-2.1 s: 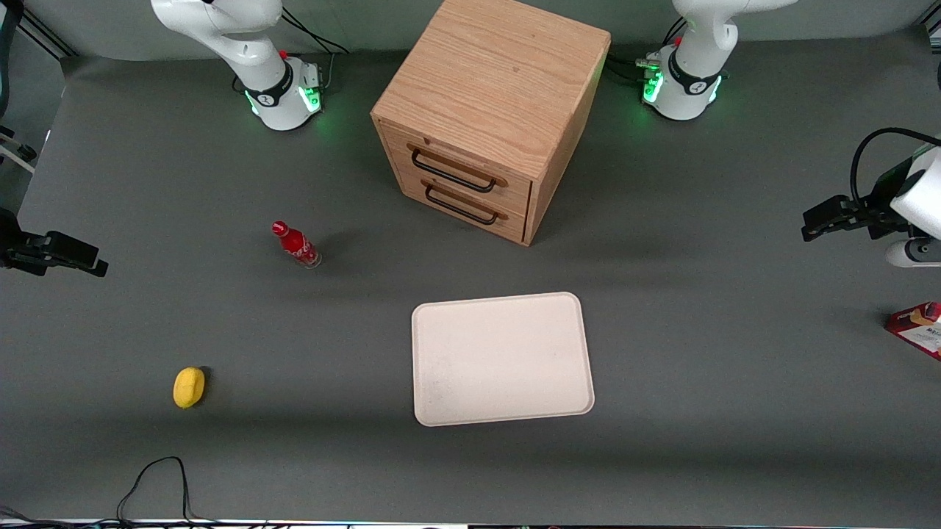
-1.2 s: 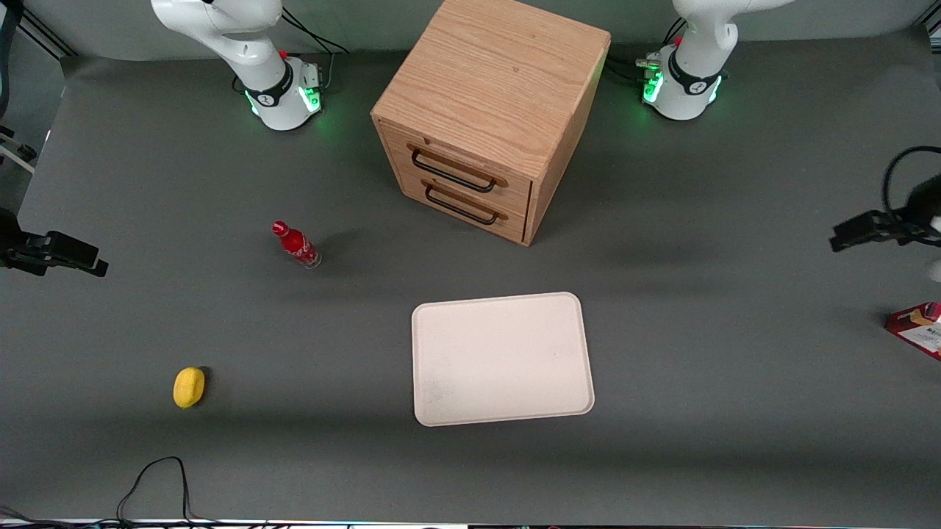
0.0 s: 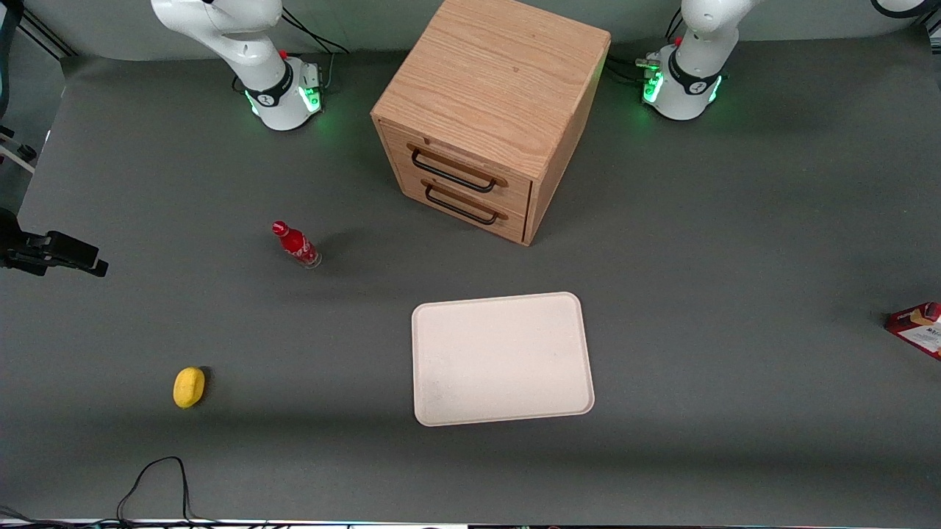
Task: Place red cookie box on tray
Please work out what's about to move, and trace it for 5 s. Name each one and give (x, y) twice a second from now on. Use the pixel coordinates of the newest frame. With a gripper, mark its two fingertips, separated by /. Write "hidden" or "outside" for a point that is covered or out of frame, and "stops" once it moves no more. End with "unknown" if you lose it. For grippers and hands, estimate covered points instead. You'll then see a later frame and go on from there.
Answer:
red cookie box: (932, 334) (932, 334) (932, 334) (932, 334) (933, 333) (935, 331) (940, 326) hidden hidden (888, 314) (729, 307)
gripper: outside outside outside outside outside outside outside outside outside (903, 312)/(904, 311) (730, 305)/(731, 305)

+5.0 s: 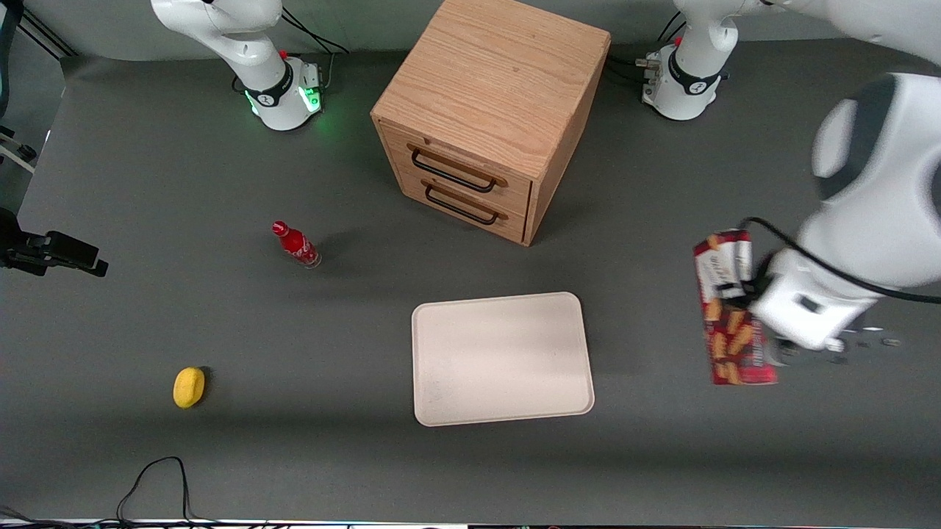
red cookie box: (735, 309) (637, 289) (603, 311) (578, 341) (572, 350) stops
gripper: (739, 306)/(741, 306) (635, 279)/(637, 279) (602, 303)/(603, 303) (579, 339)/(581, 338) (571, 350)/(572, 350) (571, 355)/(575, 355) (566, 355)/(604, 349) (608, 291)/(664, 278) (709, 265)/(771, 251) (766, 264)/(828, 255) (804, 256)/(866, 251)

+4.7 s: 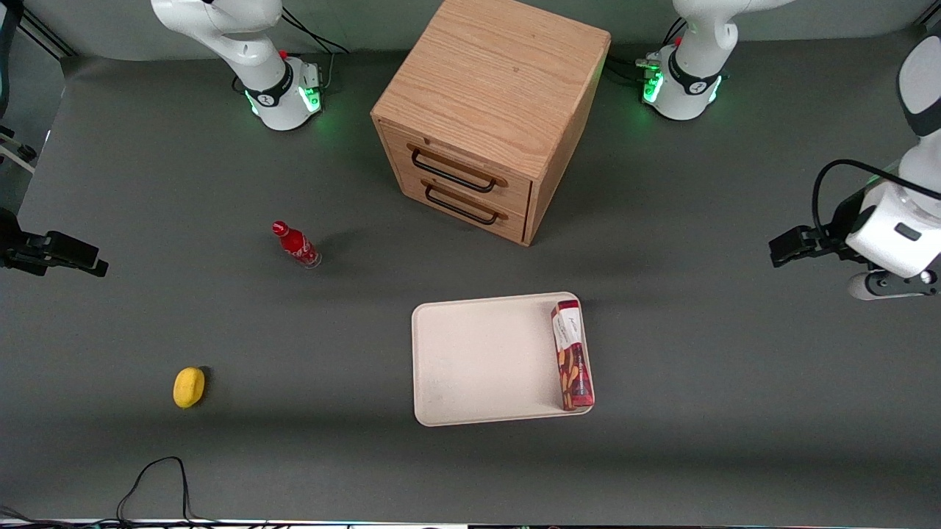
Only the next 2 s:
gripper: (777, 261)/(839, 255) (813, 253)/(876, 247) (809, 253)/(872, 248) (802, 246)/(864, 241) unknown

